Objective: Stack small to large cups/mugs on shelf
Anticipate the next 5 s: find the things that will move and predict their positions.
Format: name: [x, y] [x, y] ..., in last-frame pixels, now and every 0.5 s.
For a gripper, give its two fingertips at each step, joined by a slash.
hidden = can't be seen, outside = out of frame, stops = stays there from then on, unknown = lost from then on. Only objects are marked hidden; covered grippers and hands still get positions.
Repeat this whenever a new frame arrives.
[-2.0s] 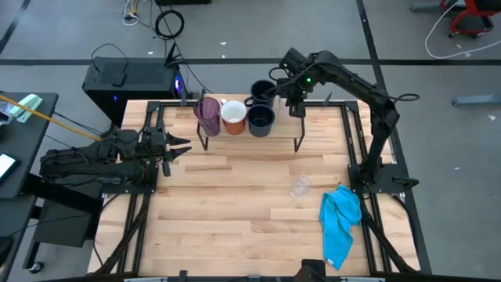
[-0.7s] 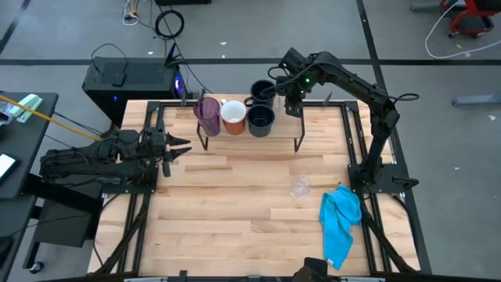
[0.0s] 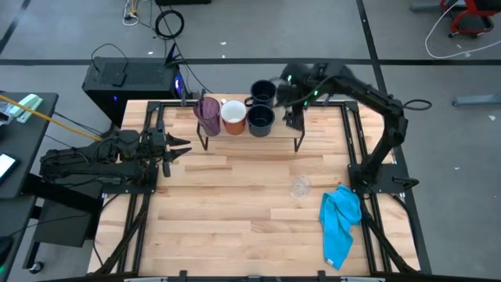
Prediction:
robot's right gripper: [283, 120]/[285, 109] [294, 184]/[293, 174] [299, 198]/[300, 188] [302, 198]/[303, 189] [301, 194]/[301, 194] [292, 185]/[292, 185] [284, 152]/[284, 152] [288, 137]/[288, 137] [289, 131]/[289, 130] stops

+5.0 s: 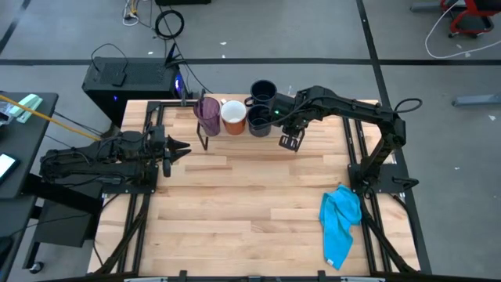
robot's left gripper: [190, 145]/[191, 150] [190, 146]/[191, 150] [190, 146]/[191, 150] [189, 149]/[189, 153] [189, 142]/[189, 147] [195, 147]/[195, 150] [199, 155]/[199, 156] stops
robot's right gripper: [287, 132]/[288, 129] [285, 129]/[286, 126] [282, 124]/[284, 120] [279, 116]/[281, 112] [289, 138]/[290, 134] [309, 150]/[309, 146] [311, 159]/[311, 156] [311, 164]/[311, 163] stops

